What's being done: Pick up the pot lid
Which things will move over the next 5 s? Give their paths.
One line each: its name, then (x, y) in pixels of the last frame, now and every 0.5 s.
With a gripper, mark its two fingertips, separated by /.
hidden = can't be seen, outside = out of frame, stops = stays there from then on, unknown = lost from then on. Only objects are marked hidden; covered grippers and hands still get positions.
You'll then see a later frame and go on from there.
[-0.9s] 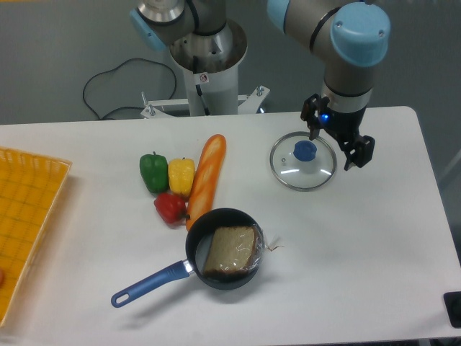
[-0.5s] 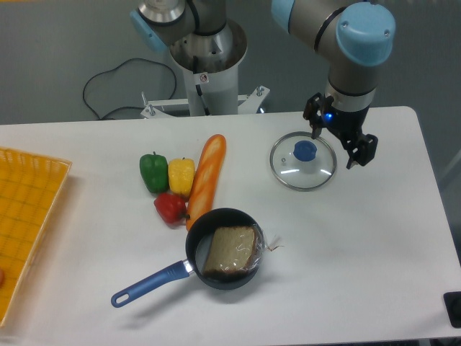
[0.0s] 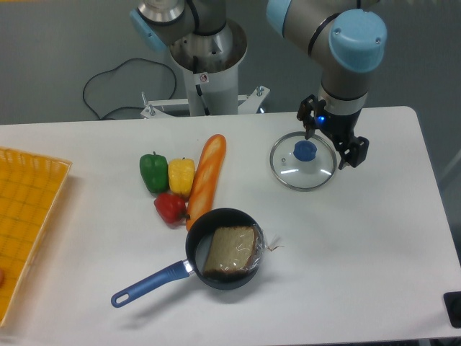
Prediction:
gripper: (342, 166)/(310, 139) (346, 161)/(314, 135) (338, 151)/(307, 127) (332, 147)/(302, 123) (323, 149)/(295, 127) (322, 150)/(294, 130) (321, 153)/(292, 134) (321, 158)/(293, 138) (321, 161)/(293, 141) stops

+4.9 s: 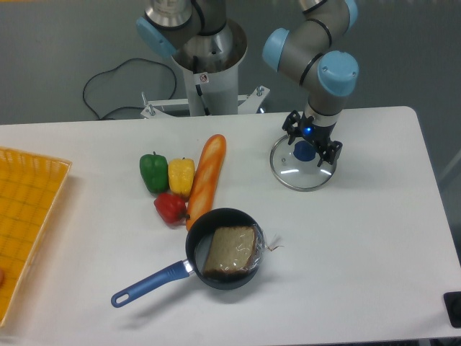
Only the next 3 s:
glass pot lid with blue knob: (303, 161) (303, 161) (304, 162) (307, 162) (310, 160) (313, 159) (317, 159)
gripper: (320, 164)/(292, 144) (317, 165)/(293, 147) (317, 165)/(294, 148) (315, 164)/(296, 150) (319, 163)/(301, 151) (322, 161)/(304, 148) (325, 161)/(306, 146)

